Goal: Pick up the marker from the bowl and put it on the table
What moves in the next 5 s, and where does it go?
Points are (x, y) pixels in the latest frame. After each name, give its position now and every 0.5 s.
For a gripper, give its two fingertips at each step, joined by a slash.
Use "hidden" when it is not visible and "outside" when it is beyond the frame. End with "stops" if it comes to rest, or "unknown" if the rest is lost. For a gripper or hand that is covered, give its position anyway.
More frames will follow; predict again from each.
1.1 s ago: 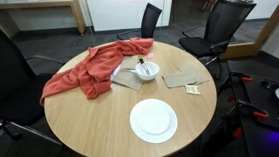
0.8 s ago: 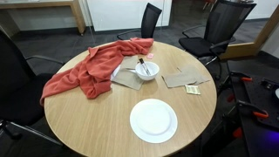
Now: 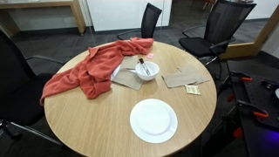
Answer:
gripper: outside outside (180, 20)/(171, 22) (171, 39)/(160, 44) (170, 44)/(160, 50) (170, 46)/(159, 53) (162, 53)/(150, 60) (158, 55)/(147, 61) (154, 58)/(145, 63) (151, 62)/(143, 67) (149, 66)/(141, 70)

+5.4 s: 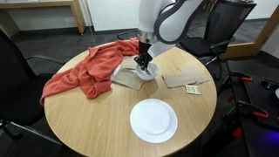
black and grey marker: (145, 67) (145, 60) (145, 53) (156, 57) (169, 65) (176, 77) (178, 83) (174, 88) (172, 90) (171, 91) (171, 93)
gripper: (145, 68)/(143, 69) (143, 61)/(141, 62) (144, 51)/(142, 52) (153, 55)/(151, 57) (168, 65)/(167, 67) (176, 76)/(175, 79) (178, 83)/(177, 86) (173, 87)/(173, 90) (171, 86)/(170, 92) (167, 74)/(164, 87) (167, 61)/(164, 74)

